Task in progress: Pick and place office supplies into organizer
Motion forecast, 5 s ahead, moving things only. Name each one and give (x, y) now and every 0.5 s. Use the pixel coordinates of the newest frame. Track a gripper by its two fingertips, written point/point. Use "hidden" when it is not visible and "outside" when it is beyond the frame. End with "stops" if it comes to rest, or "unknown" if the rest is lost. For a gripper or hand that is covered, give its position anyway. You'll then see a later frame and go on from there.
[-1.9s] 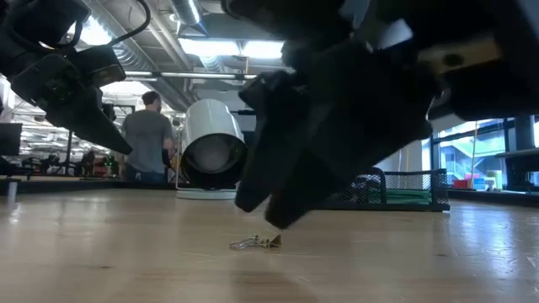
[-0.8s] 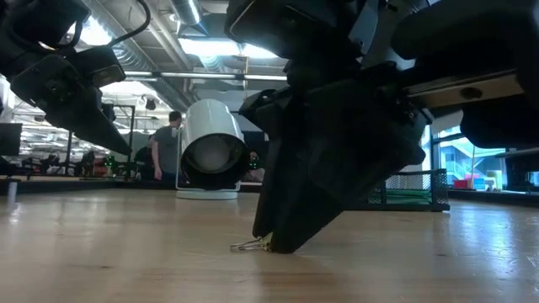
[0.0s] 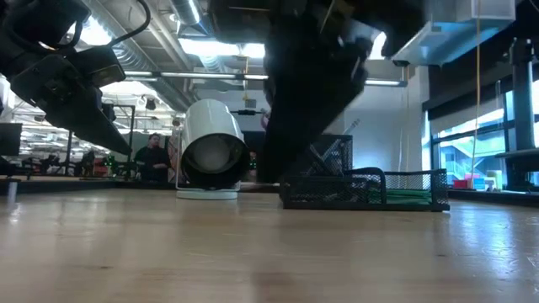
robot's left gripper: (129, 152)/(125, 149) (129, 152)/(125, 149) (129, 152)/(125, 149) (129, 152)/(125, 149) (129, 152)/(125, 149) (129, 152)/(125, 148) (135, 133)/(121, 129) (139, 95)/(115, 89) (120, 30)/(77, 8) outside outside
robot's right gripper: (260, 186)/(260, 185) (306, 115)/(305, 115) (323, 172)/(322, 170) (328, 186)/(327, 183) (328, 186)/(325, 181) (309, 148)/(309, 145) (261, 49)/(265, 57) (262, 41)/(269, 55) (283, 71)/(285, 86) (289, 71)/(288, 86) (288, 71)/(288, 86)

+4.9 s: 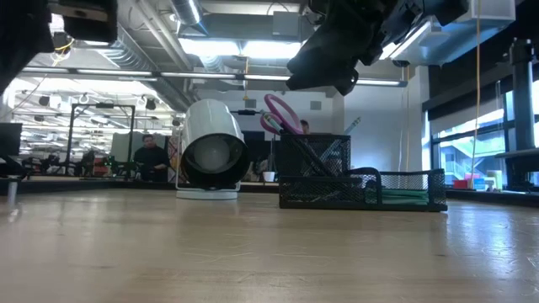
robot's left gripper: outside outside outside outside outside outside outside outside (135, 135)/(119, 136) (305, 77)/(308, 74) (312, 114)/(315, 114)
robot's right gripper: (288, 71)/(288, 86) (290, 69)/(289, 85) (290, 70)/(289, 85) (290, 70)/(289, 85) (290, 70)/(289, 85) (290, 70)/(289, 85) (290, 70)/(289, 85) (290, 70)/(289, 85) outside/(308, 13) outside outside

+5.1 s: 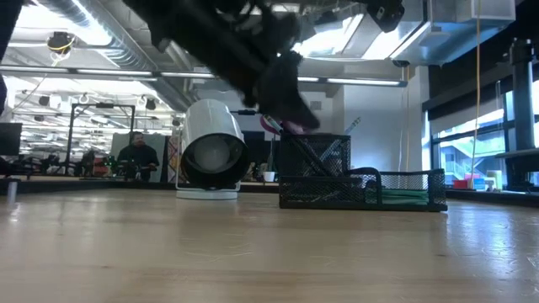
robot's left gripper: (315, 123)/(317, 123) (312, 165)/(314, 167) (312, 164)/(316, 166) (316, 135)/(321, 136) outside (168, 1)/outside (132, 16)/(131, 12) (129, 40)/(128, 37) (140, 75)/(140, 72) (142, 85)/(142, 83) (141, 88)/(142, 86)
robot's right gripper: outside outside outside outside outside outside/(401, 2) outside outside/(446, 12) (448, 11)/(435, 29) (441, 32)/(428, 48) (418, 73)/(417, 84)

